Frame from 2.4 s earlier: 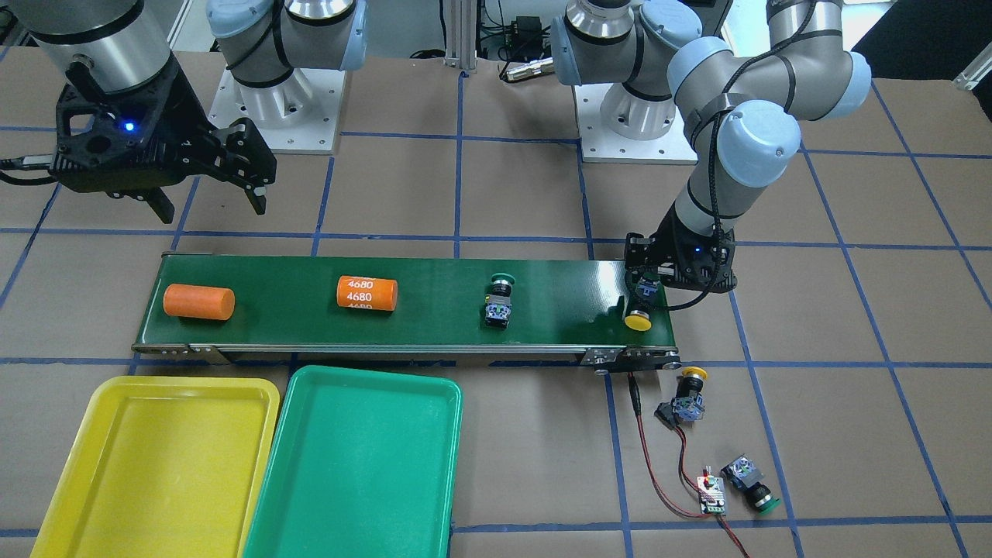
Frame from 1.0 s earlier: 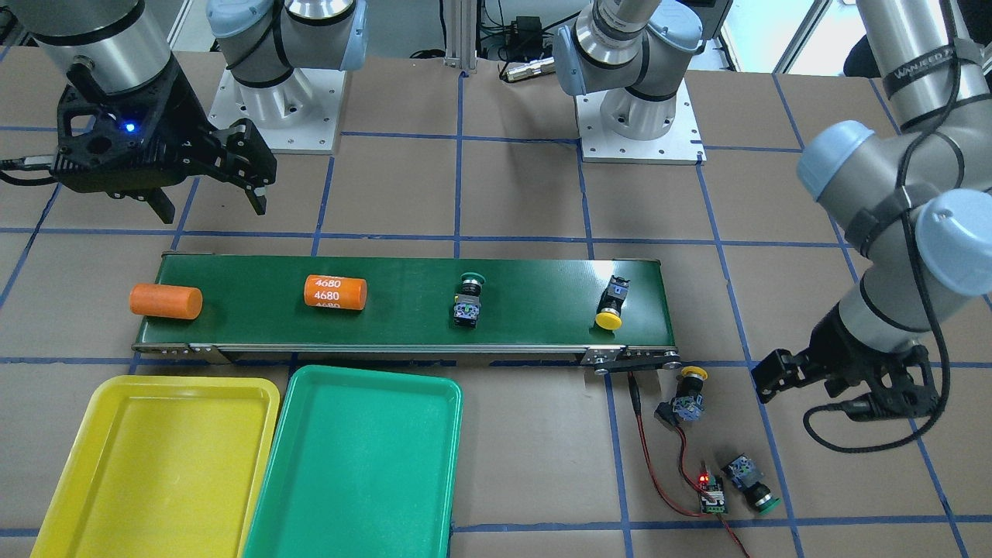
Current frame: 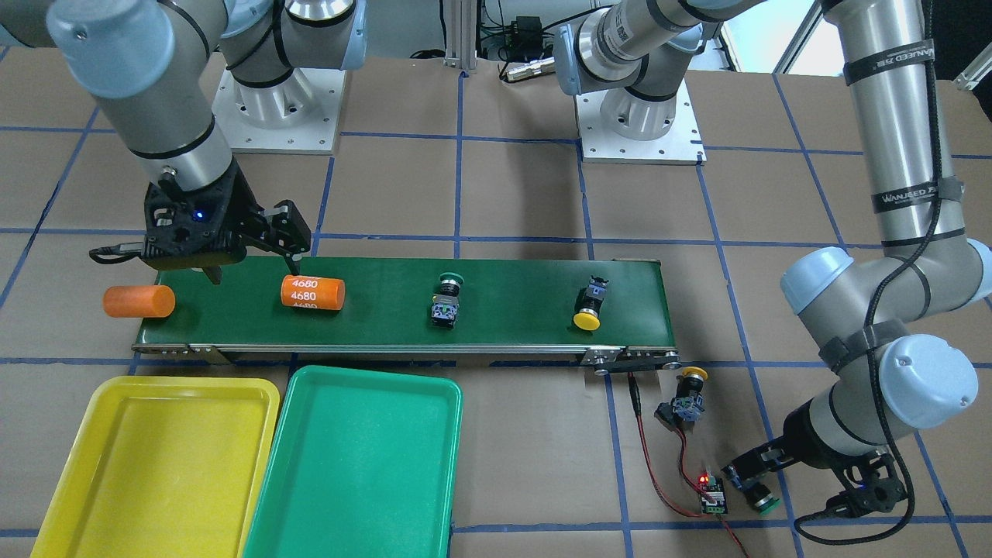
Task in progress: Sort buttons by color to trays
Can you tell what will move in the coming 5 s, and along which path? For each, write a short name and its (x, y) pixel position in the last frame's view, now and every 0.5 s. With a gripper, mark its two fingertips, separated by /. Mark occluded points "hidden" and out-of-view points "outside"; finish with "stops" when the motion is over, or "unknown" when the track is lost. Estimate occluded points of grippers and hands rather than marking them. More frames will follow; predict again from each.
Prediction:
plain orange cylinder: (138, 301) (104, 299) stops
orange cylinder marked 4680: (312, 293) (299, 292) (288, 291) (277, 291) (265, 291) (253, 291) (240, 290) (227, 289) (215, 288) (203, 288) (191, 288)
green push button: (446, 299) (434, 299) (422, 299) (411, 299) (400, 299) (388, 299) (376, 299) (364, 299) (353, 299) (341, 299) (329, 299)
yellow push button: (591, 304) (578, 304) (567, 304) (556, 304) (545, 304) (534, 304) (523, 304) (511, 304) (500, 304) (489, 304) (478, 304)
green push button: (750, 484) (750, 484) (753, 484) (751, 461) (741, 410) (722, 371) (691, 346) (659, 321) (635, 303) (625, 301) (615, 301)
robot's left gripper: (791, 454)/(740, 473) (780, 465)/(730, 483) (769, 470)/(728, 487) (765, 476)/(741, 485) (767, 422)/(741, 427) (699, 343)/(671, 341) (662, 306)/(636, 297) (654, 301)/(629, 292) (660, 301)/(623, 288) (689, 311)/(632, 293) (751, 343)/(692, 324)
robot's right gripper: (295, 271)/(224, 279) (306, 292)/(240, 300) (310, 283)/(246, 291) (317, 295)/(256, 302) (319, 299)/(259, 306) (317, 307)/(255, 314) (317, 307)/(255, 314) (317, 312)/(256, 319) (313, 314)/(252, 321) (313, 310)/(251, 313) (331, 305)/(271, 307)

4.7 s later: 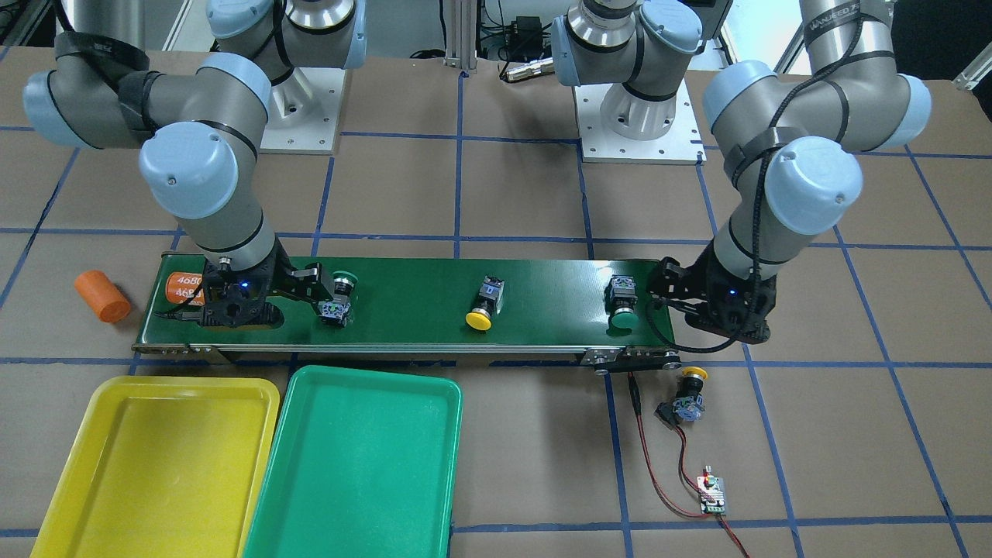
plain orange cylinder: (102, 296) (102, 296) (102, 296) (102, 296) (102, 296) (97, 298) (73, 310) (61, 316) stops
orange cylinder marked 4680: (198, 288) (187, 288) (177, 288) (164, 288) (148, 292) (133, 294) (132, 281) (132, 274) stops
green push button: (336, 299) (325, 299) (315, 299) (305, 301) hidden hidden hidden (322, 440) stops
yellow push button: (485, 304) (473, 304) (462, 304) (451, 304) (439, 304) (427, 304) (415, 303) (404, 302) (394, 302) (384, 302) (372, 302)
green push button: (622, 301) (611, 301) (600, 301) (589, 301) (577, 301) (565, 301) (554, 301) (544, 301) (533, 301) (523, 301) (512, 301)
yellow push button: (688, 395) (688, 395) (688, 395) (688, 395) (688, 395) (689, 395) (692, 396) (690, 381) (679, 347) (669, 313) (663, 303)
robot's left gripper: (716, 322)/(657, 304) (767, 360)/(708, 339) (772, 405)/(716, 383) (743, 423)/(693, 401) (730, 424)/(683, 403) (720, 422)/(677, 403) (705, 410)/(682, 400) (721, 416)/(703, 408) (748, 380)/(728, 375) (694, 312)/(674, 309) (672, 314)/(652, 313)
robot's right gripper: (317, 308)/(256, 311) (336, 305)/(275, 306) (337, 309)/(279, 310) (328, 316)/(285, 317) (313, 325)/(287, 326) (301, 397)/(271, 397) (309, 431)/(274, 432) (309, 416)/(246, 417) (277, 338)/(214, 339) (299, 310)/(244, 311) (297, 298)/(233, 299)

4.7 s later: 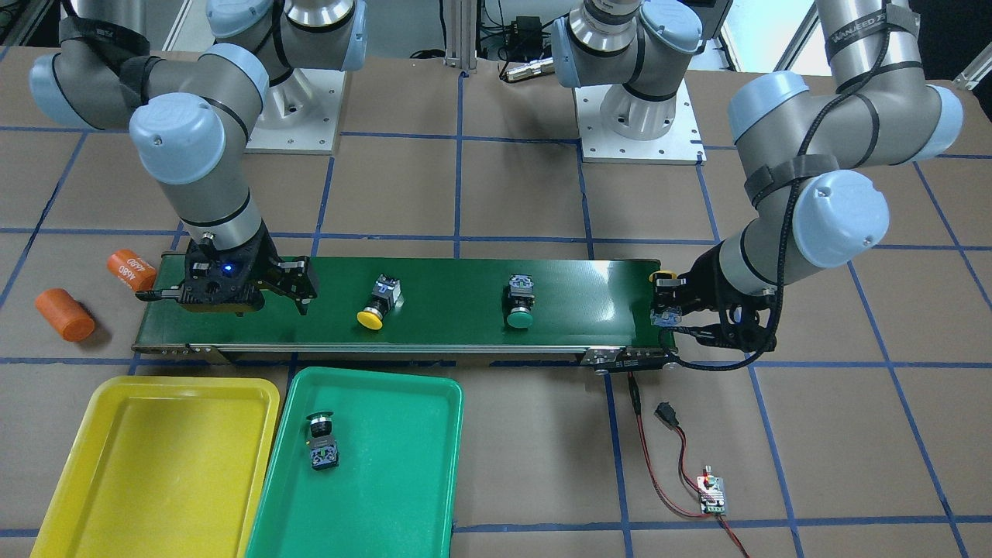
yellow push button: (380, 302) (368, 302) (356, 302) (345, 302) (335, 302) (324, 302) (314, 302) (305, 304) (296, 306) (280, 317) (237, 365)
green push button: (519, 301) (508, 301) (497, 301) (487, 301) (477, 301) (467, 301) (457, 301) (446, 301) (435, 301) (424, 301) (413, 301)
yellow push button: (665, 301) (662, 305) (659, 308) (649, 308) (639, 308) (628, 308) (618, 308) (607, 308) (596, 308) (585, 308) (574, 308)
robot's left gripper: (678, 309)/(658, 307) (678, 315)/(658, 314) (679, 313)/(640, 310) (688, 304)/(633, 299) (729, 273)/(665, 269) (700, 206)/(628, 202) (698, 202)/(627, 199) (728, 201)/(660, 204) stops
robot's right gripper: (300, 310)/(245, 311) (300, 292)/(236, 293) (301, 298)/(238, 300) (304, 302)/(242, 304) (308, 302)/(248, 304) (310, 301)/(250, 304) (310, 302)/(250, 304) (312, 304)/(253, 306) (314, 311)/(259, 313) (293, 319)/(272, 319) (265, 357)/(241, 357)

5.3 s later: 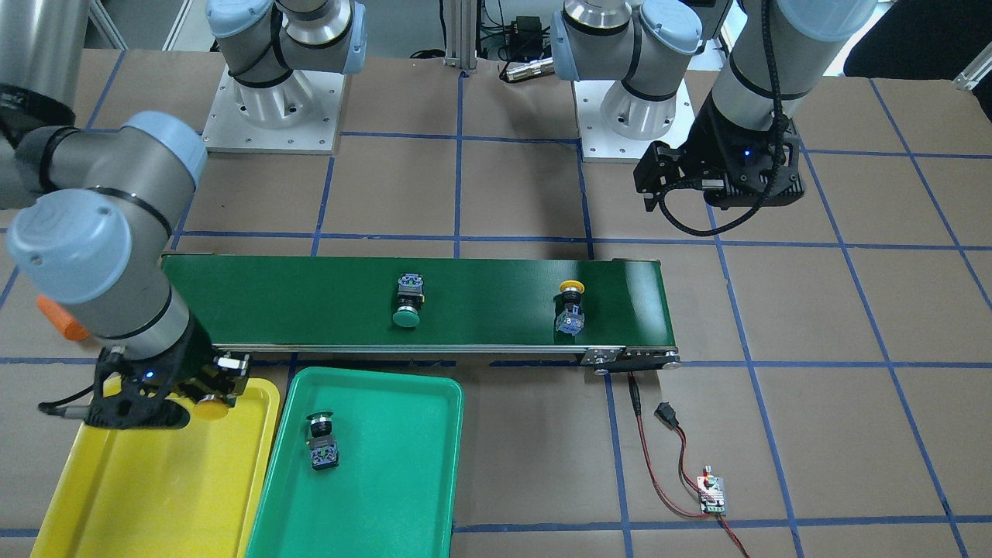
yellow push button: (215, 389) (181, 443) (157, 480) stops
green push button: (408, 301) (397, 301) (386, 301) (374, 301) (362, 301) (351, 301) (340, 300) (329, 300) (317, 299) (306, 299) (294, 299)
yellow push button: (569, 308) (558, 308) (547, 308) (536, 308) (525, 308) (514, 308) (503, 308) (492, 308) (481, 308) (470, 308) (459, 308)
robot's right gripper: (234, 397)/(209, 398) (197, 468)/(168, 469) (211, 457)/(145, 459) (219, 376)/(152, 377) (257, 288)/(196, 289) (280, 289)/(225, 290) (285, 292)/(232, 293) stops

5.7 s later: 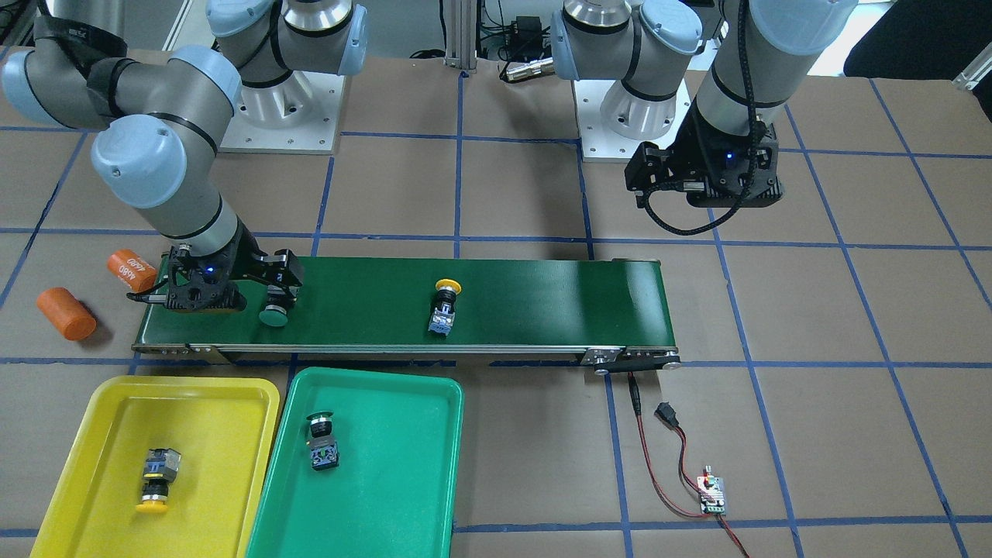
green push button: (277, 299) (267, 299) (262, 300) (248, 325) (291, 376) (343, 416) (357, 428) (364, 434) stops
yellow push button: (443, 308) (432, 308) (421, 308) (412, 307) (401, 307) (390, 307) (379, 307) (368, 307) (358, 307) (347, 307) (336, 307)
robot's right gripper: (291, 292)/(238, 294) (293, 294)/(240, 296) (285, 300)/(247, 300) (268, 316)/(242, 316) (294, 383)/(267, 383) (372, 424)/(345, 423) (368, 420)/(309, 419) (299, 343)/(233, 346) (281, 290)/(223, 294) (287, 296)/(232, 299) (286, 298)/(226, 301)

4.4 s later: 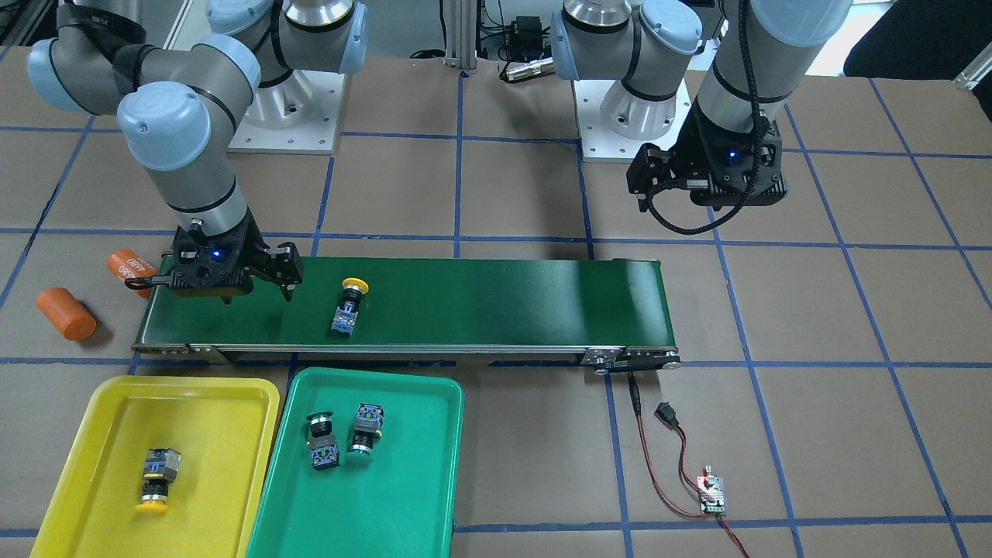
yellow push button: (349, 307) (338, 307) (327, 307) (317, 307) (306, 307) (296, 307) (285, 307) (274, 307) (253, 338) (226, 387) (200, 434)
robot's right gripper: (287, 296)/(232, 299) (287, 298)/(229, 300) (286, 299)/(224, 302) (289, 300)/(227, 304) (290, 301)/(229, 304) (291, 300)/(230, 303) (293, 300)/(232, 303) (296, 310)/(240, 313) (273, 323)/(250, 324) (248, 369)/(224, 370) (217, 448)/(191, 450)

